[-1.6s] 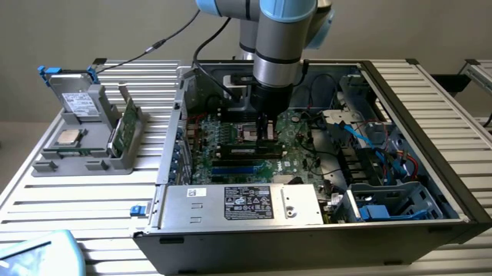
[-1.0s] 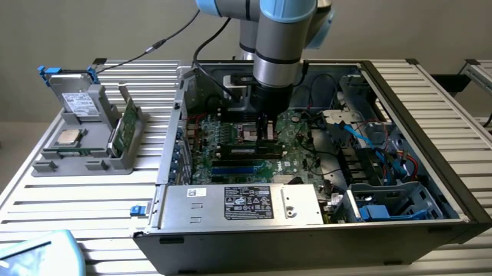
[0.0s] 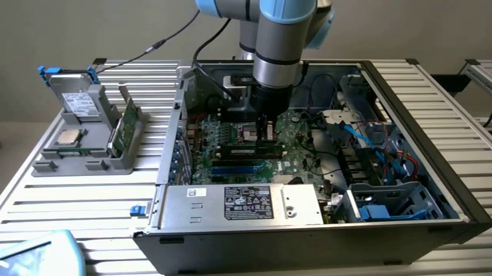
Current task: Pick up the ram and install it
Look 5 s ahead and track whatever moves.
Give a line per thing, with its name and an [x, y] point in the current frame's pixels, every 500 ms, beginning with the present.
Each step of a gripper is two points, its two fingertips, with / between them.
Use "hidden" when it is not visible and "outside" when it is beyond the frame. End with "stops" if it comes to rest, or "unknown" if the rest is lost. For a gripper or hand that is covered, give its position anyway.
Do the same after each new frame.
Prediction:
gripper: [260, 151]/[260, 153] [259, 151]/[260, 152] [259, 151]/[260, 152] [259, 151]/[260, 152] [259, 150]/[260, 154] [259, 146]/[261, 157] [259, 143]/[261, 157] [258, 139]/[260, 153] [256, 138]/[258, 151] [253, 137]/[255, 151] [251, 137]/[253, 151]

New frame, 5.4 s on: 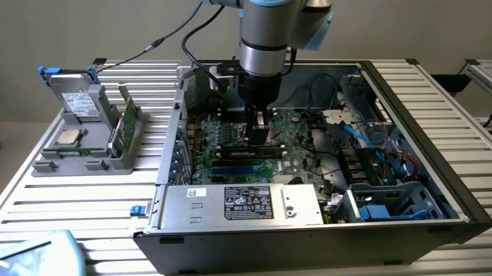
gripper: [249, 137]/[252, 151] [249, 137]/[252, 151] [249, 137]/[252, 151] [250, 139]/[252, 150] [250, 143]/[251, 146] [251, 145]/[251, 145] [251, 145]/[251, 145] [251, 145]/[251, 145] [253, 145]/[253, 145] [260, 146]/[260, 146] [266, 146]/[266, 147]

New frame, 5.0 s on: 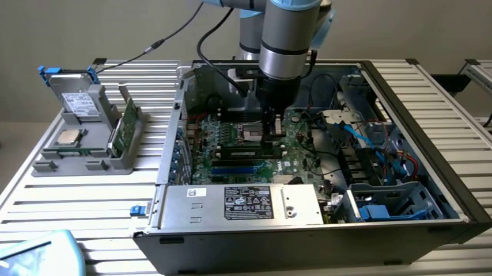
gripper: [266, 146]/[266, 147] [266, 148]/[266, 148] [266, 149]/[266, 149] [266, 149]/[266, 149] [266, 150]/[266, 150] [266, 150]/[266, 150] [262, 149]/[262, 149] [257, 149]/[258, 149] [254, 148]/[254, 149] stops

